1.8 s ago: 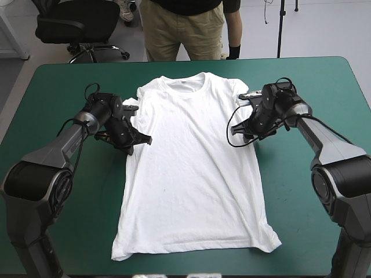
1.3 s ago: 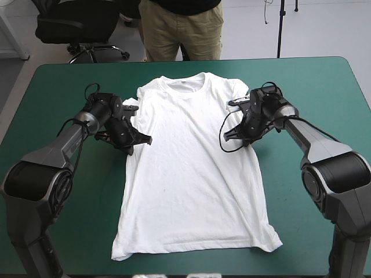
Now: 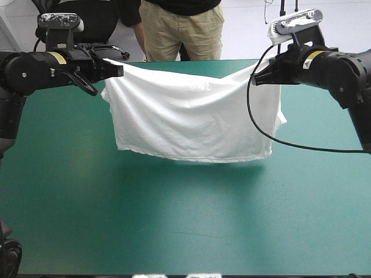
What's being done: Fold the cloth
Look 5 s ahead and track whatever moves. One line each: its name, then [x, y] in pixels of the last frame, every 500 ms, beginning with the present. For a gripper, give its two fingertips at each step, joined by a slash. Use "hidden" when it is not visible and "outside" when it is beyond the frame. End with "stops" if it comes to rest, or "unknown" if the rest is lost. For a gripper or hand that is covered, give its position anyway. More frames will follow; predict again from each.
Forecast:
white T-shirt: [194, 114] [196, 88] [197, 65] [197, 106] [195, 136] [194, 162] stops
left gripper: [102, 60]/[105, 60] [106, 40]/[109, 40] [111, 24]/[114, 24] [125, 103]/[128, 103] [120, 166]/[123, 166] [115, 207]/[121, 207] [108, 197]/[122, 196] [91, 156]/[110, 153] [90, 171]/[113, 170] [98, 183]/[115, 182] [107, 184]/[114, 184]
right gripper: [270, 60]/[272, 60] [273, 41]/[276, 41] [276, 26]/[279, 26] [258, 97]/[261, 97] [263, 165]/[266, 165] [263, 199]/[268, 199] [262, 183]/[275, 187] [279, 138]/[291, 144] stops

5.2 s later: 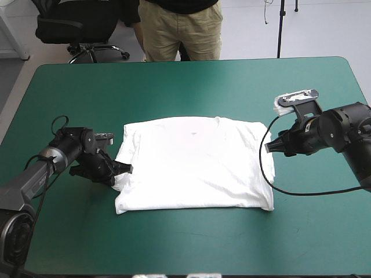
left gripper: [110, 185]/[113, 184] [115, 160]/[118, 160] [147, 169]/[150, 169] [148, 161]/[156, 159] [141, 155]/[154, 152] [109, 173]/[126, 171] [116, 206]/[131, 204] [120, 207]/[133, 204] [123, 208]/[135, 204] [124, 208]/[134, 204] [125, 206]/[130, 204]
right gripper: [279, 136]/[291, 143] [279, 136]/[291, 143] [279, 136]/[291, 143] [279, 136]/[291, 143] [279, 136]/[291, 143] [279, 136]/[291, 143] [278, 141]/[289, 148] [270, 166]/[282, 172] [262, 191]/[274, 196] [261, 206]/[271, 210] [261, 209]/[267, 210]

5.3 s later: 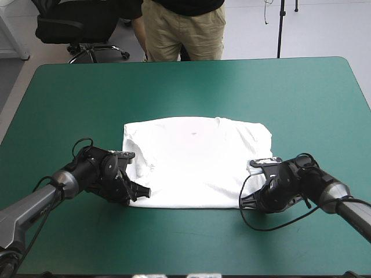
white T-shirt: [197, 163] [197, 148] [198, 137] [198, 134] [198, 134] [198, 134] [198, 134] [198, 134] [198, 134] [197, 133] [194, 131]
left gripper: [125, 204]/[128, 204] [124, 163]/[127, 163] [127, 129]/[130, 129] [133, 120]/[138, 121] [134, 114]/[145, 113] [151, 113]/[163, 112] [192, 136]/[195, 136] [193, 138]/[196, 138] [193, 138]/[196, 138] [193, 138]/[196, 138] [188, 136]/[191, 136]
right gripper: [261, 210]/[264, 211] [261, 166]/[264, 167] [255, 132]/[258, 132] [247, 121]/[255, 122] [246, 120]/[259, 121] [250, 113]/[262, 114] [257, 111]/[268, 113] [266, 111]/[263, 124] [259, 120]/[256, 134] [249, 130]/[248, 137] [239, 128]/[240, 131]

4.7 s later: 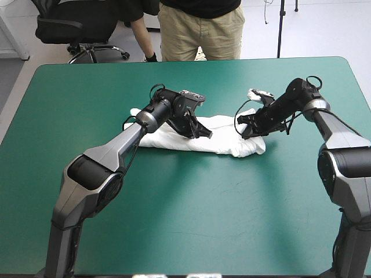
white T-shirt: [196, 133] [193, 128] [190, 124] [185, 121] [171, 125] [162, 130] [161, 132] [161, 132] [161, 133] [170, 131] [193, 128]
left gripper: [193, 138]/[196, 138] [182, 133]/[185, 133] [172, 129]/[174, 129] [152, 137]/[155, 137] [114, 170]/[117, 170] [103, 180]/[106, 180] stops
right gripper: [244, 135]/[245, 138] [234, 121]/[235, 124] [225, 107]/[226, 110] [210, 98]/[212, 101] [177, 109]/[179, 111] [151, 115]/[157, 119] [162, 115]/[173, 118] [184, 127]/[197, 125] [187, 139]/[197, 137] [196, 137]/[199, 138] [218, 134]/[221, 135]

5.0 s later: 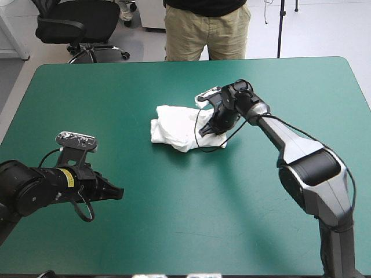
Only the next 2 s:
white T-shirt: [189, 128] [244, 133] [299, 138] [322, 141] [323, 143]
right gripper: [214, 134]/[217, 134] [271, 140]/[274, 141] [329, 146]/[332, 147] [350, 145]/[357, 147] [348, 139]/[362, 144]

